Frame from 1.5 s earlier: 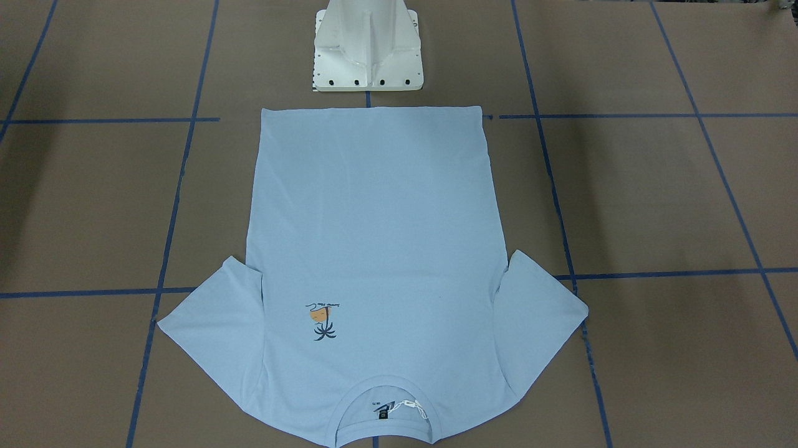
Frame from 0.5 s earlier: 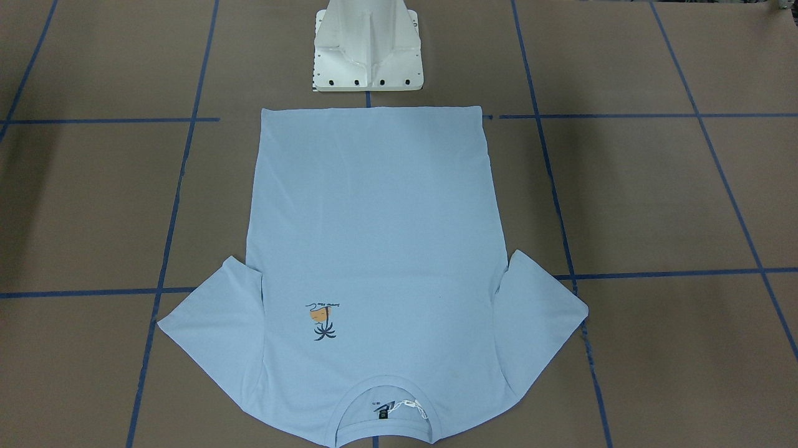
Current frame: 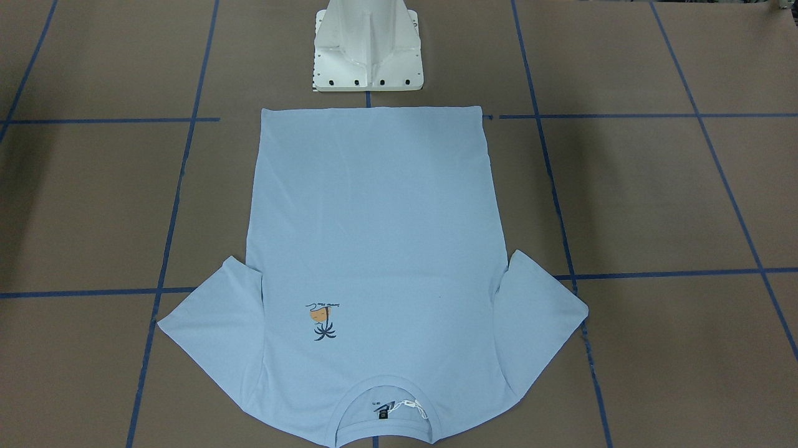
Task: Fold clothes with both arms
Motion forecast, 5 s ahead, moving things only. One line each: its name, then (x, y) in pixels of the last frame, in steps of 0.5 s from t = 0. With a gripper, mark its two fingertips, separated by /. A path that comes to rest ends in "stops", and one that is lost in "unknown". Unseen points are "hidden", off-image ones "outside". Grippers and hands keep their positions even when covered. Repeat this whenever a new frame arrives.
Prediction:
robot's right gripper: outside outside (67, 300)/(20, 312) (156, 308)/(117, 316) (173, 313)/(148, 318) (173, 318)/(155, 322) (168, 323)/(153, 326) (164, 327)/(162, 328) (186, 332)/(186, 332) (265, 324)/(265, 324) (309, 321)/(309, 321)

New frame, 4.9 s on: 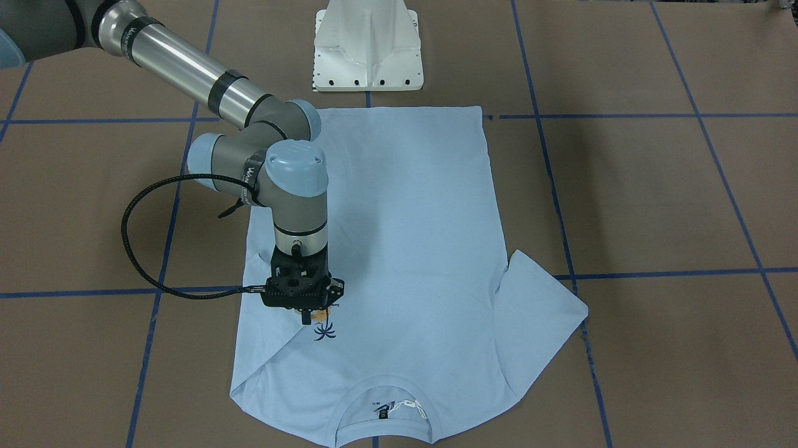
robot's left gripper: outside outside outside outside/(753, 228) (710, 277)/(667, 268) (632, 303)/(599, 301) (593, 308)/(572, 309) (589, 310)/(573, 311) (568, 315)/(567, 315) (508, 310)/(507, 310) (465, 300)/(465, 300)
robot's right gripper: (307, 321)/(307, 321) (319, 319)/(318, 319) (350, 314)/(310, 313) (298, 325)/(241, 331) (152, 342)/(86, 359) (44, 336)/outside stops

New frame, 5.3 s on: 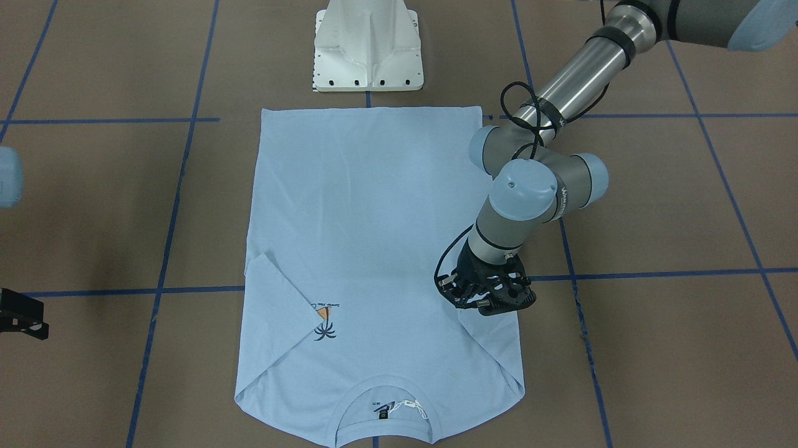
robot's left gripper: (457, 304)/(456, 304) (458, 305)/(456, 305) (485, 275)/(450, 276) (497, 210)/(458, 206) (499, 148)/(465, 145) (486, 124)/(459, 123) (484, 113)/(460, 112) (480, 112)/(461, 111) (470, 109)/(466, 108) (467, 100)/(467, 100) (466, 99)/(466, 99)
robot's right gripper: (45, 333)/outside (58, 330)/outside (151, 277)/(95, 287) (216, 188)/(173, 191) (254, 120)/(218, 119) (273, 98)/(239, 98) (273, 97)/(239, 98) (273, 98)/(239, 98) (271, 99)/(237, 99) (269, 105)/(236, 103) (269, 111)/(244, 105)

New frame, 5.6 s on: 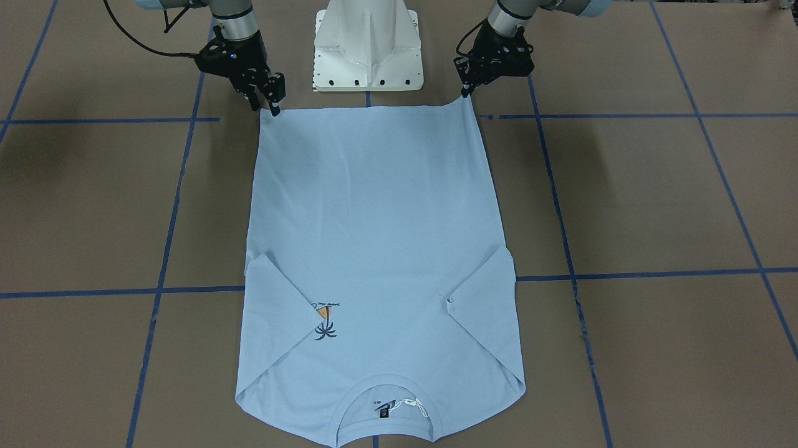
light blue T-shirt: (378, 274) (378, 274) (378, 272) (379, 268) (381, 264) (384, 261) (386, 275) (388, 289) (389, 295) stops
robot's left gripper: (463, 98)/(463, 98) (463, 97)/(462, 97) (462, 97)/(462, 97) (455, 67)/(454, 67) (464, 43)/(464, 43) (490, 105)/(490, 105) (516, 180)/(515, 179) (531, 253)/(531, 253) (535, 302)/(535, 302) (531, 316)/(531, 316) (532, 317)/(531, 317)
robot's right gripper: (276, 116)/(258, 111) (268, 118)/(262, 116) (263, 118)/(263, 118) (252, 94)/(252, 94) (244, 88)/(243, 88) (245, 152)/(245, 152) (238, 227)/(237, 226) (237, 305)/(236, 304) (244, 340)/(244, 340) (253, 345)/(252, 345) (259, 346)/(259, 346)

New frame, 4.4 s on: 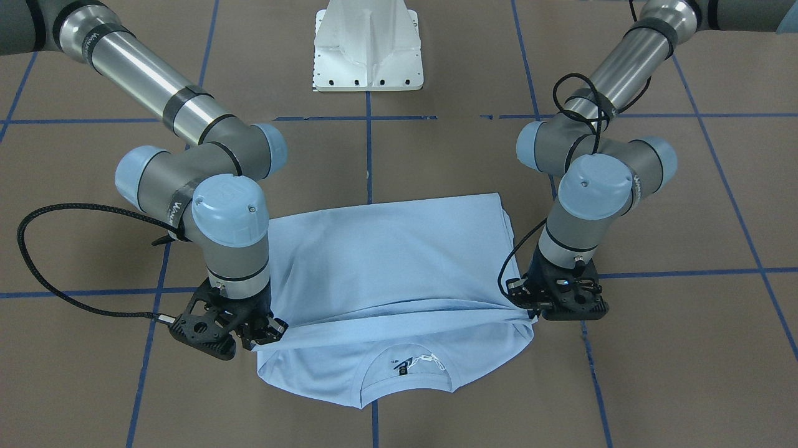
light blue T-shirt: (389, 296) (389, 296) (389, 296) (389, 296) (389, 296) (389, 296) (389, 296) (389, 296) (389, 296) (389, 296) (414, 302)
robot's left gripper: (531, 314)/(531, 314) (532, 317)/(531, 317) (532, 317)/(532, 317) (534, 318)/(530, 318) (558, 309)/(513, 305) (547, 243)/(505, 235) (523, 210)/(487, 203) (509, 209)/(490, 207) (505, 206)/(486, 204) (497, 202)/(483, 200) (507, 206)/(507, 206)
robot's right gripper: (251, 345)/(250, 345) (258, 346)/(258, 346) (264, 352)/(263, 352) (271, 354)/(268, 354) (262, 365)/(224, 359) (256, 356)/(201, 353) stops

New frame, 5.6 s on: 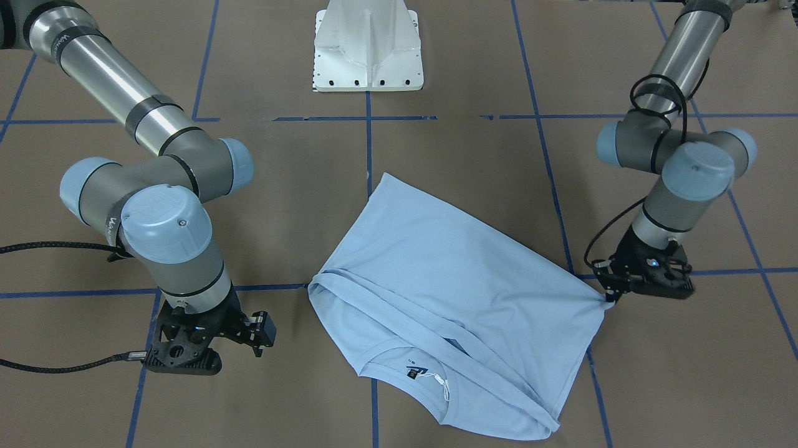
light blue T-shirt: (456, 312) (480, 323) (503, 334) (520, 342) (520, 342) (520, 342) (520, 342) (520, 342) (491, 333) (458, 322) (430, 312)
robot's left gripper: (605, 295)/(605, 295) (666, 382)/(665, 382) (706, 391)/(688, 389) (713, 379)/(656, 368) (712, 376)/(654, 364) (713, 374)/(655, 362) (713, 373)/(655, 361) (713, 373)/(656, 361) (713, 373)/(655, 361) (712, 371)/(655, 358) (709, 369)/(651, 356)
robot's right gripper: (258, 351)/(204, 348) (262, 349)/(207, 346) (294, 332)/(242, 329) (369, 309)/(322, 305) (408, 295)/(367, 291) (404, 293)/(374, 290) (404, 291)/(376, 288) (394, 290)/(387, 289) (388, 294)/(387, 294) (353, 290)/(353, 290) (295, 232)/(294, 232)

